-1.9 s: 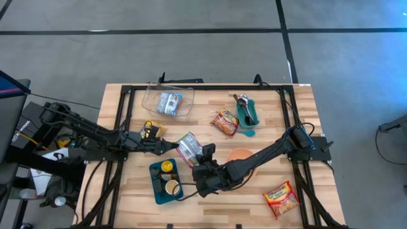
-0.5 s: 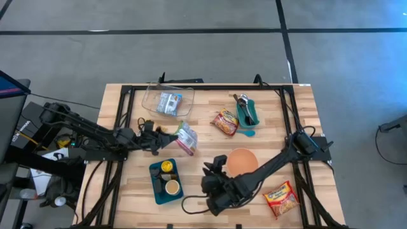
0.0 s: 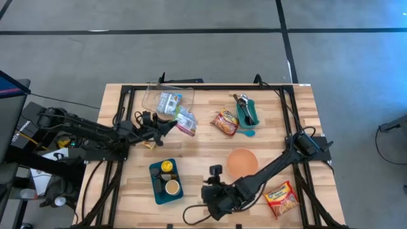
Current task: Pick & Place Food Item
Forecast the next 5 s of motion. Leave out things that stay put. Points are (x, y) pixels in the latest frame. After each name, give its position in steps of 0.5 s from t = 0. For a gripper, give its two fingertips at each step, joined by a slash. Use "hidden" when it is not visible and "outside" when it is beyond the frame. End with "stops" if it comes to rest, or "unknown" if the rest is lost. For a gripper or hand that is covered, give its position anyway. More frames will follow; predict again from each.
white and green snack pouch: (186, 121) (185, 118) (184, 115) (184, 113) (175, 95) (168, 95) (164, 95) (158, 95) (155, 96) stops
robot's left gripper: (177, 121)/(177, 122) (177, 119)/(177, 119) (177, 119)/(177, 119) (176, 113)/(176, 113) (168, 96)/(169, 96) (162, 89)/(162, 89) (163, 93)/(163, 93) (156, 93)/(156, 93) (154, 95)/(154, 96) stops
robot's right gripper: (203, 184)/(203, 180) (198, 196)/(198, 196) (199, 179)/(199, 179) (208, 165)/(208, 165) (216, 158)/(216, 158) stops

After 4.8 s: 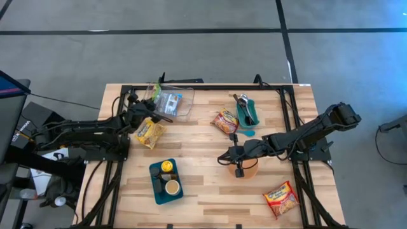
robot's left gripper: (152, 98)/(153, 98) (150, 96)/(151, 97) (149, 95)/(152, 98) (145, 94)/(152, 97) (143, 91)/(152, 94) (157, 100)/(163, 104) (166, 116)/(168, 119) (163, 122)/(164, 122) (165, 119)/(165, 119) (162, 103)/(162, 103) (152, 104)/(152, 104)

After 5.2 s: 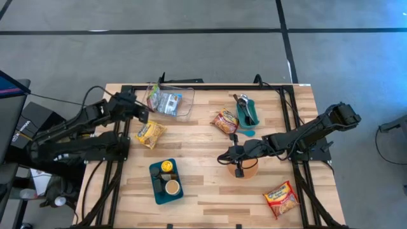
robot's left gripper: (145, 107)/(145, 107) (139, 116)/(139, 116) (141, 120)/(141, 120) (140, 124)/(140, 124) (143, 125)/(145, 126) (142, 122)/(148, 124) (143, 124)/(149, 126) (145, 124)/(151, 126) stops

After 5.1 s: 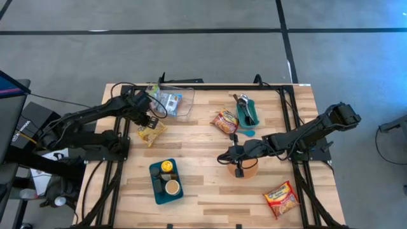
yellow snack bag: (151, 131) (156, 125) (160, 119) (164, 108) (169, 96) (171, 95) (170, 97) (168, 98) stops
robot's left gripper: (148, 124)/(148, 124) (150, 121)/(150, 121) (159, 115)/(159, 115) (164, 98)/(164, 98) (169, 92)/(169, 92) (171, 92)/(171, 92) (170, 92)/(170, 92) (166, 94)/(166, 94) (163, 92)/(163, 92) stops

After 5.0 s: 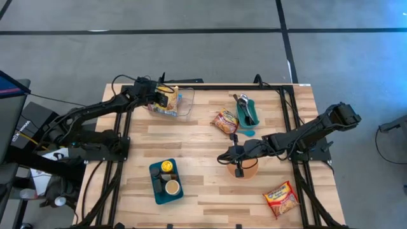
robot's left gripper: (161, 94)/(163, 95) (160, 91)/(166, 93) (160, 85)/(164, 87) (171, 92)/(172, 93) (181, 114)/(182, 115) (183, 129)/(183, 129) (184, 128)/(184, 128) (190, 132)/(190, 132) stops
robot's right gripper: (218, 158)/(218, 158) (218, 158)/(218, 158) (218, 159)/(218, 159) (218, 158)/(218, 158) (218, 158)/(218, 158) (217, 157)/(217, 157) (217, 157)/(217, 157) (214, 143)/(214, 143) (223, 130)/(223, 130) (231, 125)/(231, 125) (231, 129)/(231, 129)

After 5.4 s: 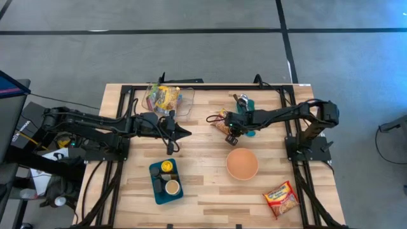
red and yellow ramen packet: (226, 122) (226, 122) (226, 122) (226, 122) (226, 123) (226, 123) (225, 124) (224, 127) (221, 124) (217, 119) (214, 118)
robot's left gripper: (192, 134)/(192, 134) (192, 134)/(192, 134) (192, 134)/(192, 134) (192, 134)/(192, 134) (192, 134)/(192, 134) (192, 134)/(192, 134) (192, 134)/(192, 134) (192, 134)/(192, 134) (192, 131)/(192, 132) (192, 126)/(192, 126) (198, 126)/(198, 126)
robot's right gripper: (232, 130)/(232, 130) (231, 131)/(233, 128) (229, 132)/(233, 126) (229, 134)/(233, 128) (230, 136)/(235, 129) (231, 135)/(234, 129) (232, 133)/(233, 132) (231, 128)/(232, 128) (230, 120)/(230, 120) (228, 114)/(228, 114) (224, 113)/(224, 113)

